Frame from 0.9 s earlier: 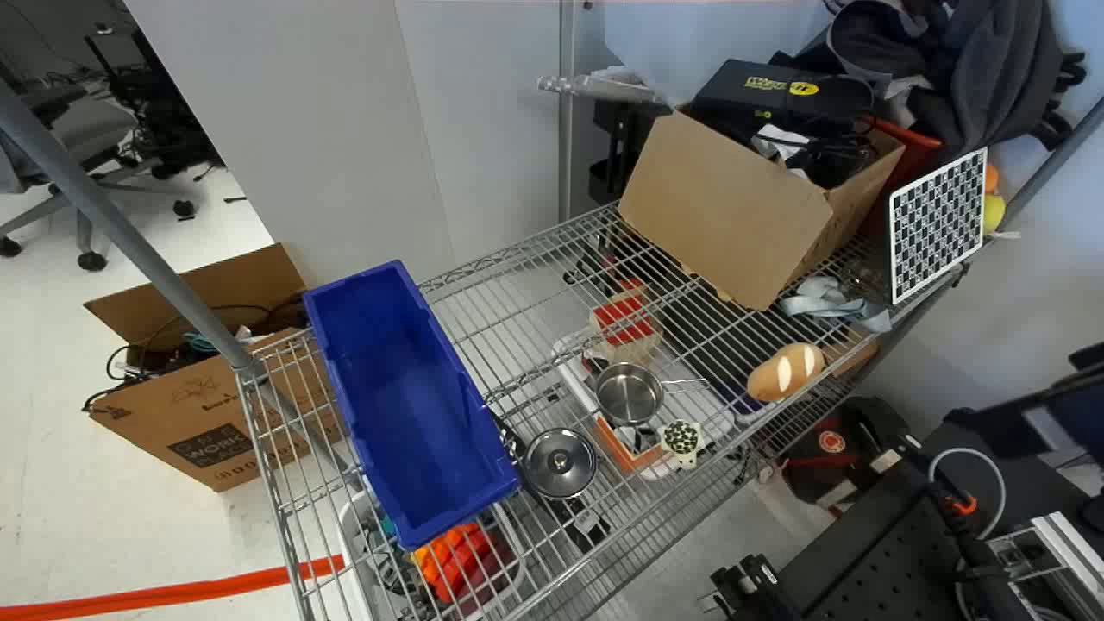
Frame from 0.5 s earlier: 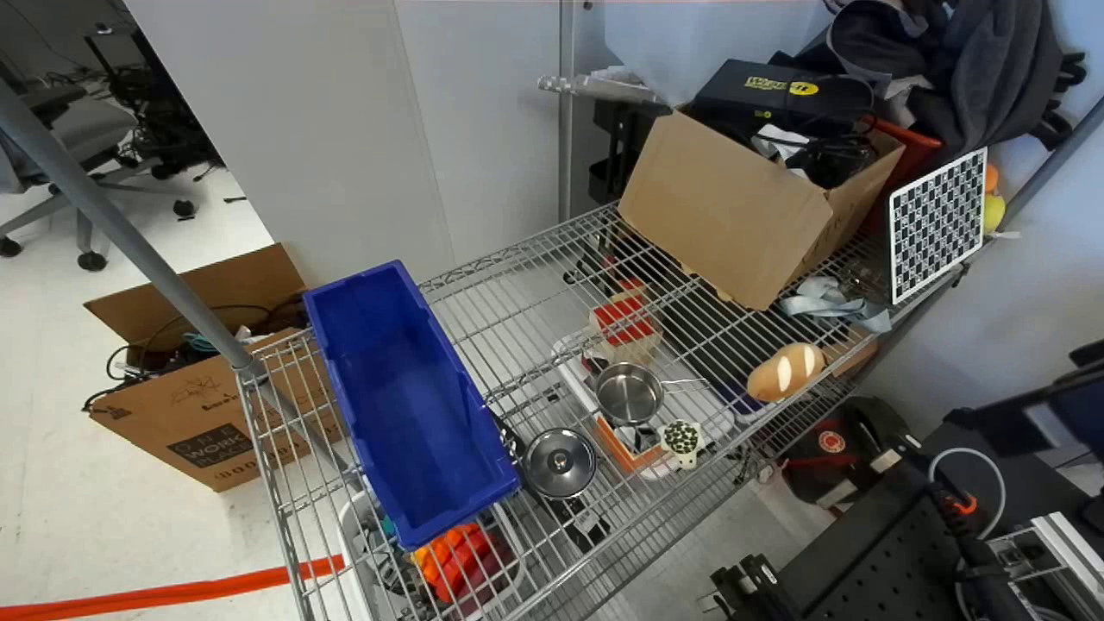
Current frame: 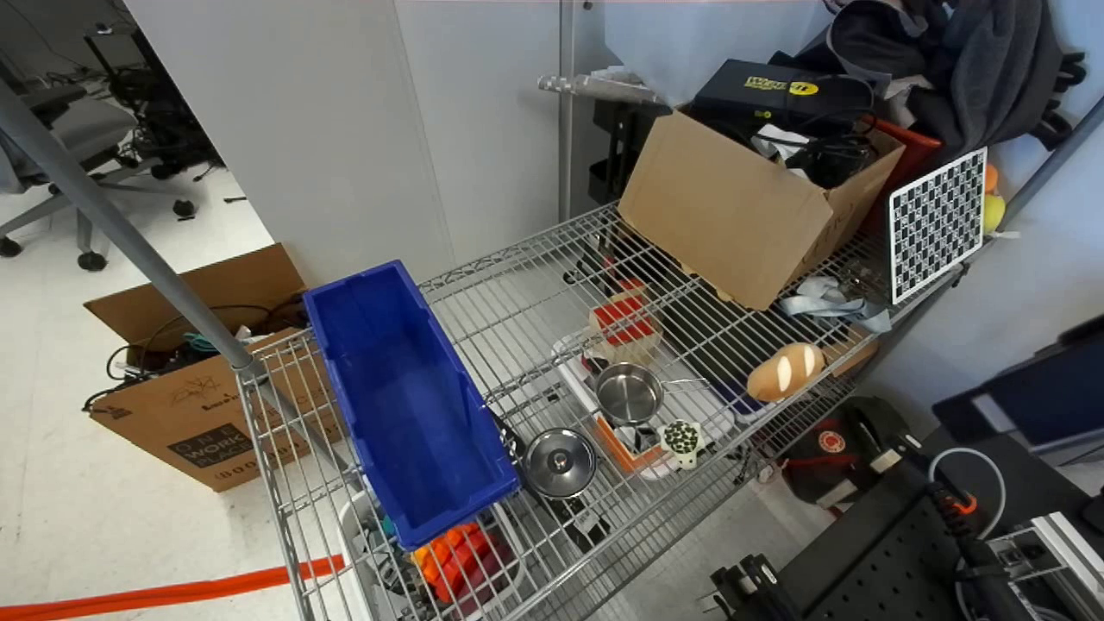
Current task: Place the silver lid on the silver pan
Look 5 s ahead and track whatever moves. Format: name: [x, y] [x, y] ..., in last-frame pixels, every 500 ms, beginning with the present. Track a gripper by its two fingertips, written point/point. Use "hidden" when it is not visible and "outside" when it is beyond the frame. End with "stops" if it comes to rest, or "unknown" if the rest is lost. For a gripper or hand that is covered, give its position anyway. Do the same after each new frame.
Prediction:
silver lid: [559, 462] [559, 462] [559, 462] [559, 462] [559, 462] [559, 462] hidden hidden hidden hidden [593, 381]
gripper: [1053, 364]/[957, 417] [867, 347]/[778, 374] [741, 368]/[664, 383] [671, 410]/[603, 419] [622, 427]/[557, 437] [601, 434]/[538, 444] [591, 446]/[535, 455] [567, 450]/[546, 453] [563, 449]/[551, 451] [569, 421]/[556, 423] [600, 369]/[587, 369]

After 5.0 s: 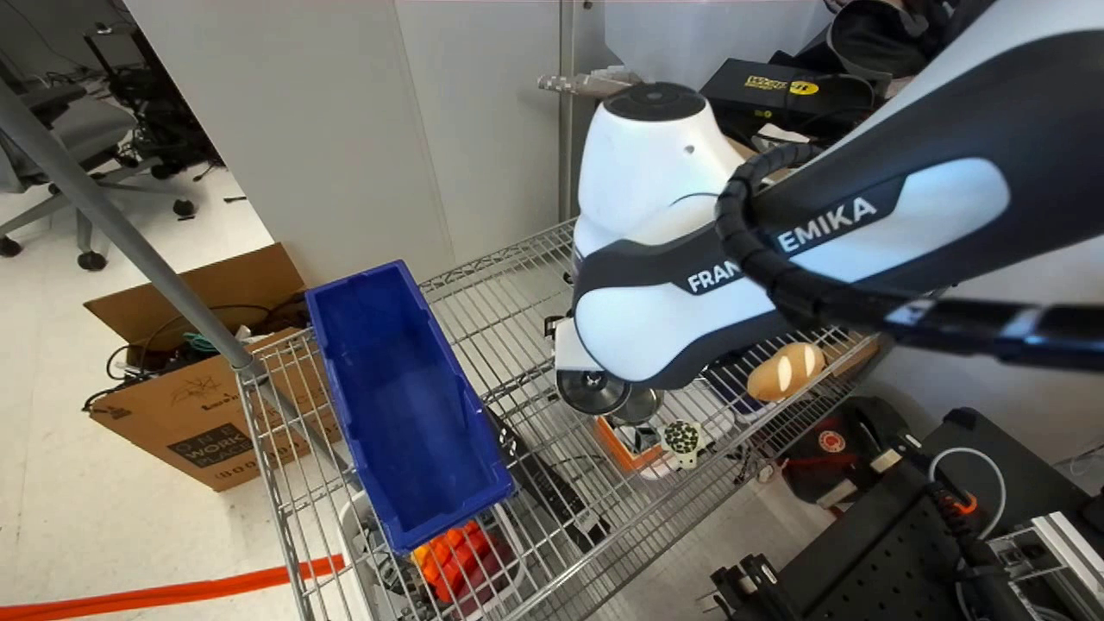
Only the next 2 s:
silver lid: [593, 381] [612, 383] [631, 384] stops
gripper: [600, 369]/[587, 369] [636, 356]/[624, 355] [646, 371]/[634, 370] [642, 374]/[630, 374] [639, 383]/[626, 383]

